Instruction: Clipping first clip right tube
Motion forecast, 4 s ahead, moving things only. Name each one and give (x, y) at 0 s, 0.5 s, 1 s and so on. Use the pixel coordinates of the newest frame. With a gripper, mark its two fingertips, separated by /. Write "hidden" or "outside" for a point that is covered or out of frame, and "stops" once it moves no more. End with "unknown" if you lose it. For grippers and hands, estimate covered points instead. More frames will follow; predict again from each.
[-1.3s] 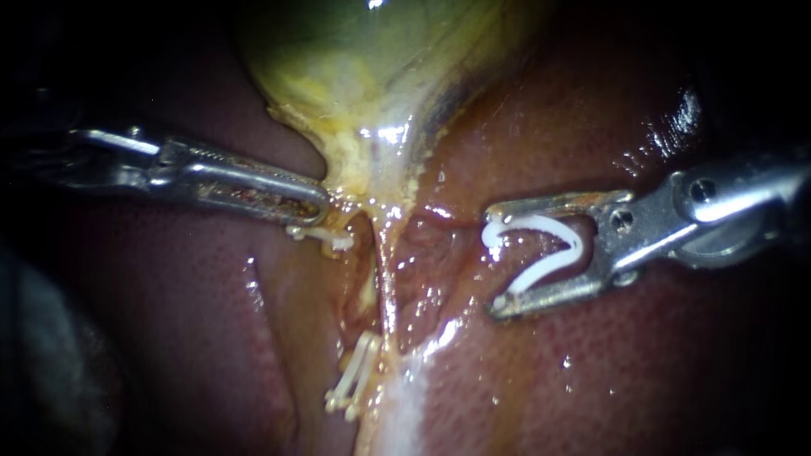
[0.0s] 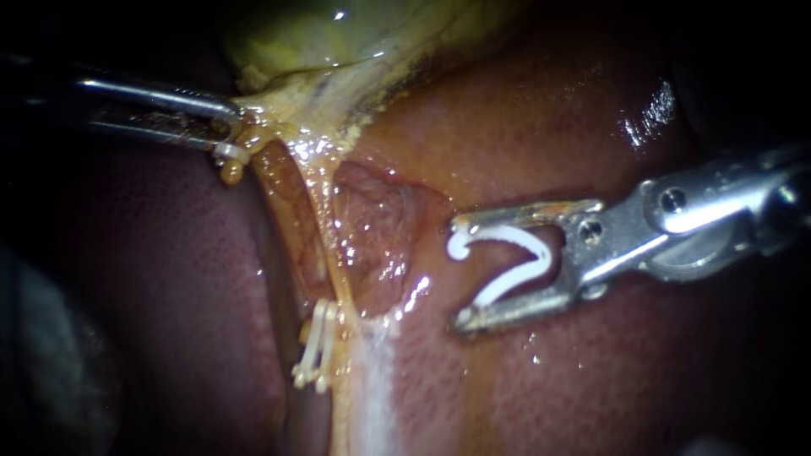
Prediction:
white surgical clip: (503, 263) (435, 263) (385, 265) (364, 296) (348, 315) (332, 333) (324, 342) (319, 343) (315, 343)
thin tissue tube: (336, 271) (337, 271) (337, 271) (340, 276) (332, 278) (325, 279) (320, 281) stops
right gripper: (451, 224)/(455, 326) (390, 229)/(383, 318) (346, 236)/(328, 315) (324, 274)/(308, 353) (304, 290)/(295, 371) (283, 307)/(282, 389) (273, 318)/(274, 397) (267, 327)/(269, 388) (261, 338)/(265, 373)

